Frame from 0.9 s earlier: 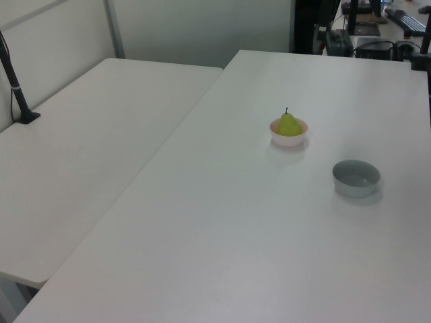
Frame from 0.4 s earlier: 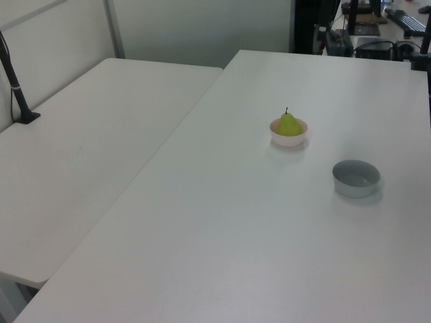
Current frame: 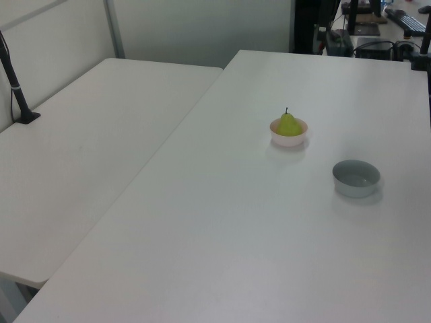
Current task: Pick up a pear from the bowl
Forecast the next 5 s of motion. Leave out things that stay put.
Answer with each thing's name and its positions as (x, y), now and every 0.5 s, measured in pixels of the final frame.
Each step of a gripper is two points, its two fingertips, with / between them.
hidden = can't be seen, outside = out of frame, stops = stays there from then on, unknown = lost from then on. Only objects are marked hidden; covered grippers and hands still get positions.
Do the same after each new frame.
green pear: (289, 128) (289, 128) (289, 128) (289, 128) (289, 128) (289, 128) (289, 128) (290, 122) (298, 92) (310, 60) (315, 49)
gripper: (325, 31)/(321, 40) (324, 32)/(326, 43) (318, 48)/(322, 60) (306, 76)/(308, 89) (298, 96)/(301, 110) (290, 112)/(293, 127) (288, 121)/(290, 130) (288, 118)/(290, 126) (297, 84)/(299, 92) (312, 51)/(313, 57) (325, 35)/(329, 40)

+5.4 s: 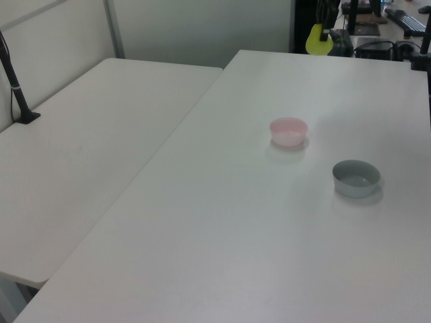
green pear: (319, 41) (309, 57) (301, 75) (297, 87) (296, 91) stops
gripper: (319, 34)/(323, 40) (311, 48)/(311, 54) (303, 73)/(301, 79) (299, 84)/(297, 90) (298, 83)/(296, 91) (297, 61)/(294, 73) (316, 38)/(310, 47) (332, 24)/(323, 30) (346, 18)/(336, 26) (341, 26)/(335, 35) (333, 33)/(328, 44)

